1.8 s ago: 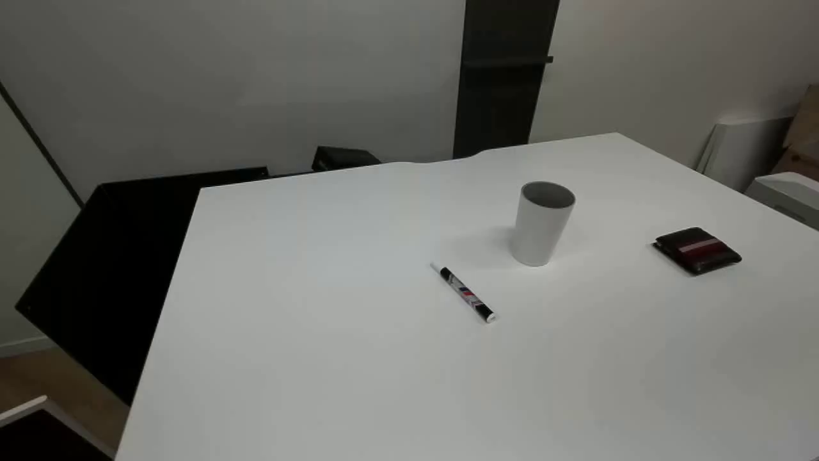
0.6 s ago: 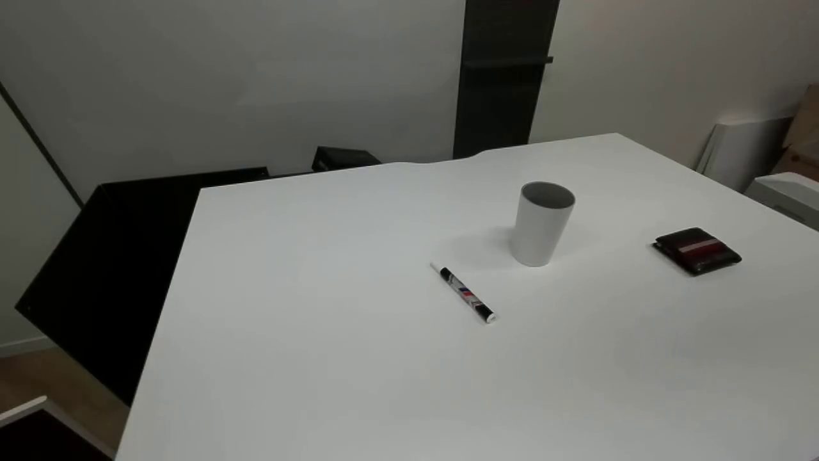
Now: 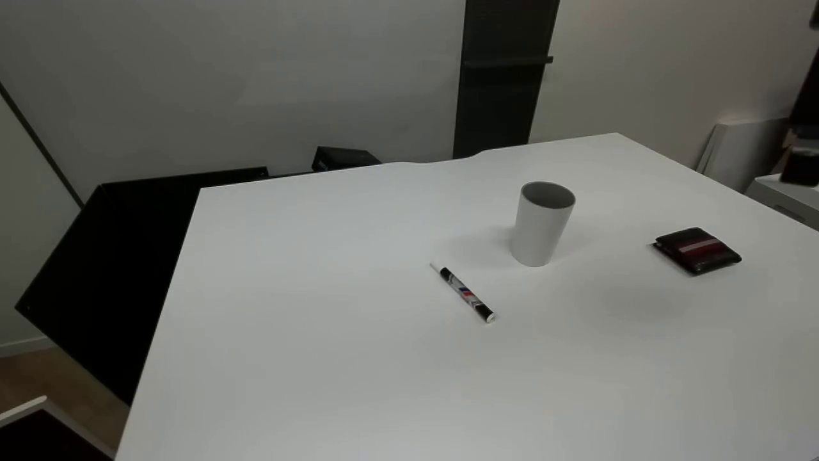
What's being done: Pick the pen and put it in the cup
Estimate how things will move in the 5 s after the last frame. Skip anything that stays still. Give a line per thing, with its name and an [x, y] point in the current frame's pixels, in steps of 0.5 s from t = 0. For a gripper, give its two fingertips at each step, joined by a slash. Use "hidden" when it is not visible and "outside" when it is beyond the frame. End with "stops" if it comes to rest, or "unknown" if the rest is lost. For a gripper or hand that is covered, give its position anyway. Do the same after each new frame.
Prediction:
gripper: outside/[798, 181] [711, 188]/[670, 217] [631, 208]/[583, 239] [626, 215]/[577, 246] [604, 260]/[562, 294] [562, 273]/[523, 301] [532, 273]/[496, 300] [514, 282]/[477, 311] [520, 292]/[475, 316] [512, 297]/[464, 317] [505, 299]/[464, 315]

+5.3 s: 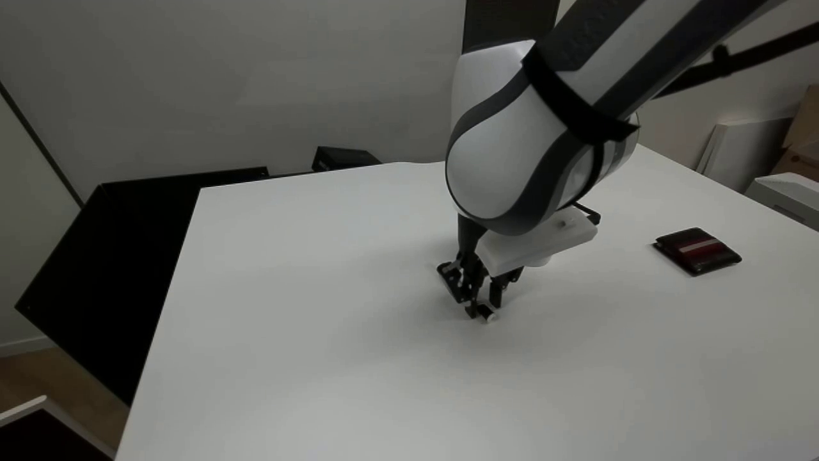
black and white marker pen: [465, 292] [475, 263] [486, 234] [502, 203] [541, 162] [580, 122] [597, 101] [580, 111] [562, 121] [550, 138] [551, 162]
gripper: [496, 303]/[470, 313] [494, 302]/[480, 308] [501, 269]/[487, 274] [511, 207]/[494, 210] [521, 161]/[503, 160] [580, 111]/[561, 105] [625, 102]/[605, 93] [596, 108]/[578, 98] [567, 118]/[552, 107] [550, 131]/[536, 121] [551, 151]/[537, 141]

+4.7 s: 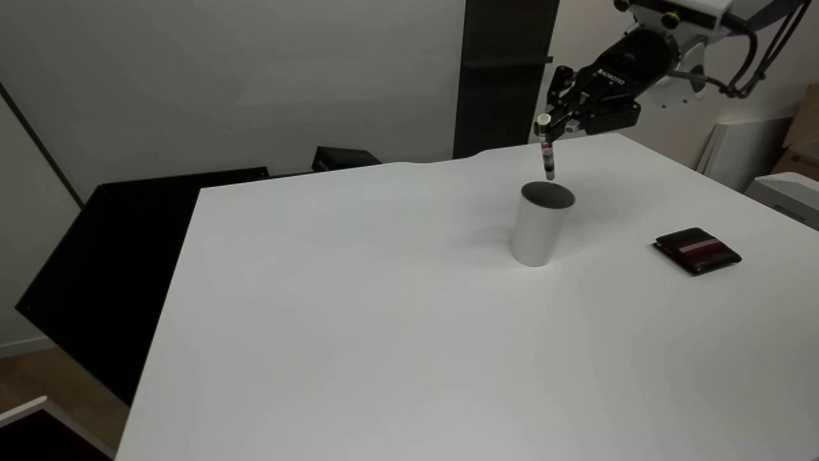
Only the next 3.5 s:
black and white marker pen: [546, 149] [555, 174] [560, 189] [550, 197] [541, 224] stops
gripper: [549, 140]/[535, 130] [555, 163]/[542, 154] [562, 178]/[549, 169] [577, 199]/[539, 173] [600, 208]/[540, 177] [632, 205]/[561, 191] [657, 156]/[587, 160] [620, 131]/[560, 117]

